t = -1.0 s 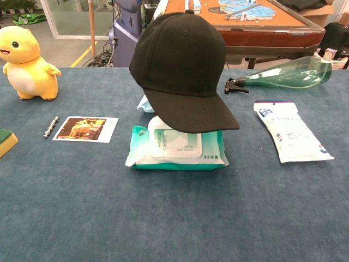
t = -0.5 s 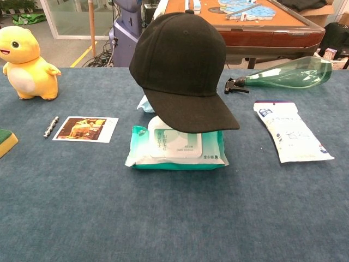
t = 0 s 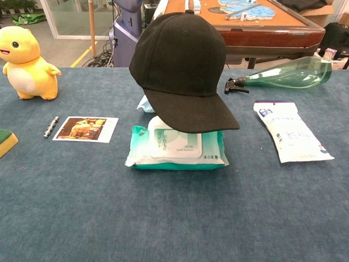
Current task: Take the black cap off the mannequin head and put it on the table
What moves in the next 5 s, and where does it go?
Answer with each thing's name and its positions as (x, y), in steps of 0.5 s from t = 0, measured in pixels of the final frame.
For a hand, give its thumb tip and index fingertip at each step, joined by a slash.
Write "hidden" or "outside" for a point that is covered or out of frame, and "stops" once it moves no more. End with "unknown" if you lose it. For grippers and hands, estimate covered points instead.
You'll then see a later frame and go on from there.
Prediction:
black baseball cap: (182, 71) (182, 71) (182, 71) (182, 71) (182, 71) (176, 62) (174, 56) (174, 46) (179, 38) (182, 31) (187, 16)
right robot hand: outside (301, 114)/(334, 98) (260, 130)/(288, 114) (238, 136)/(263, 120) (218, 133)/(242, 117) (216, 112)/(236, 95) (215, 97)/(232, 76) (209, 73)/(227, 58) (212, 53)/(232, 47) (214, 39)/(233, 33) (218, 20)/(238, 14)

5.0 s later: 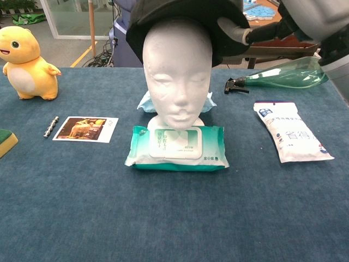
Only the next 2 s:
black baseball cap: (187, 16) (221, 4) (311, 42) (310, 82) (303, 120)
right robot hand: (218, 20)/(238, 14) outside (331, 38)/(346, 8) (320, 109)/(314, 80) (314, 144)/(288, 100)

